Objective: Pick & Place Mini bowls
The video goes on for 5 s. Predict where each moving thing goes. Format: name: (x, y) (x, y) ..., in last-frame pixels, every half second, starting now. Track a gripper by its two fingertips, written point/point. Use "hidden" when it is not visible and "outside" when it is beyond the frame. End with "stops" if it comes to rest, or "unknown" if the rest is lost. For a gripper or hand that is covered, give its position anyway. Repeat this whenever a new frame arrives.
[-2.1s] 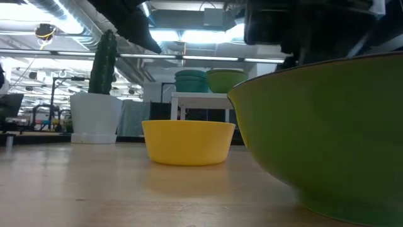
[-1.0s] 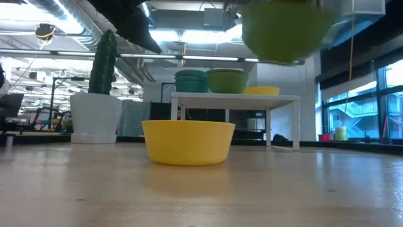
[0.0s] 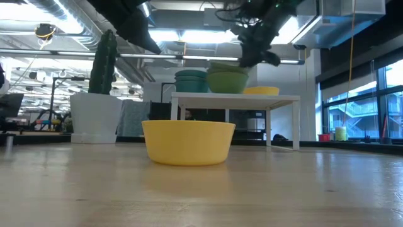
yellow bowl: (188, 143) (188, 143) (188, 143) (188, 143) (202, 125) (233, 88) (263, 50) (268, 54) (264, 73) (261, 89) (261, 89)
robot's left gripper: (159, 52)/(160, 53) (158, 53)/(159, 54) (155, 56)/(156, 57) (157, 54)/(158, 55) (157, 54)/(158, 56) (157, 55)/(158, 56) (157, 55)/(158, 56) (156, 56)/(157, 57) (155, 56)/(156, 57) (131, 71)/(131, 73) (62, 68)/(58, 65)
robot's right gripper: (241, 70)/(242, 71) (234, 58)/(240, 63) (227, 21)/(226, 31) (222, 92)/(208, 96) (224, 131)/(222, 131) (241, 28)/(240, 28) (266, 25)/(266, 25) (262, 57)/(262, 57) (260, 73)/(260, 73) (258, 75)/(259, 75) (251, 62)/(255, 64)

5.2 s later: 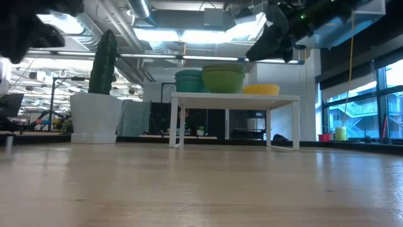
yellow bowl: hidden hidden hidden (57, 118) (167, 118) (169, 131) (197, 98) (235, 52) (255, 56) (261, 78) (261, 81)
robot's left gripper: (17, 62)/(9, 56) outside outside (76, 102)/(76, 102) (154, 121)/(154, 120) (153, 132)/(153, 132) (167, 103)/(167, 99) (154, 51)/(155, 47) (152, 60)/(154, 58) (150, 63)/(151, 61) (150, 63)/(151, 61)
robot's right gripper: (248, 55)/(250, 59) (243, 22)/(242, 29) (243, 20)/(243, 26) (240, 24)/(235, 32) (202, 54)/(193, 56) (187, 127)/(177, 121) (218, 117)/(217, 116) (239, 24)/(239, 24) (253, 59)/(253, 59) (255, 75)/(256, 76) (254, 76)/(257, 77)

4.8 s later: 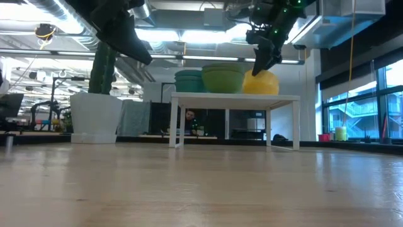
robot's left gripper: (150, 63)/(151, 61) (150, 63)/(151, 61) (150, 63)/(151, 61) (149, 64)/(150, 62) (138, 26)/(141, 23) (139, 57)/(139, 56) (133, 31)/(133, 30) (115, 21)/(115, 20) (109, 31)/(109, 30) (107, 38)/(107, 38) (107, 50)/(107, 50)
robot's right gripper: (254, 75)/(257, 77) (255, 76)/(256, 76) (257, 87)/(258, 87) (257, 82)/(258, 82) (245, 33)/(245, 34) outside outside outside (311, 13)/(311, 13) (314, 28)/(314, 28) (311, 49)/(311, 49)

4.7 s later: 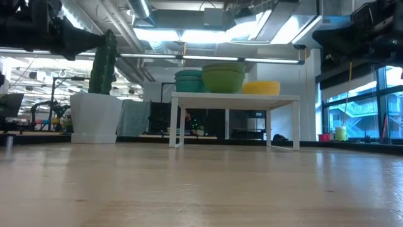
robot's left gripper: (107, 41)/(107, 41) (108, 52)/(108, 52) (108, 51)/(108, 51) (108, 55)/(108, 55) (109, 58)/(108, 58) (109, 62)/(109, 62) stops
robot's right gripper: (312, 36)/(312, 37) (312, 44)/(311, 44) (316, 30)/(316, 30) (326, 40)/(326, 40) (322, 59)/(321, 60) (321, 62)/(319, 63) stops

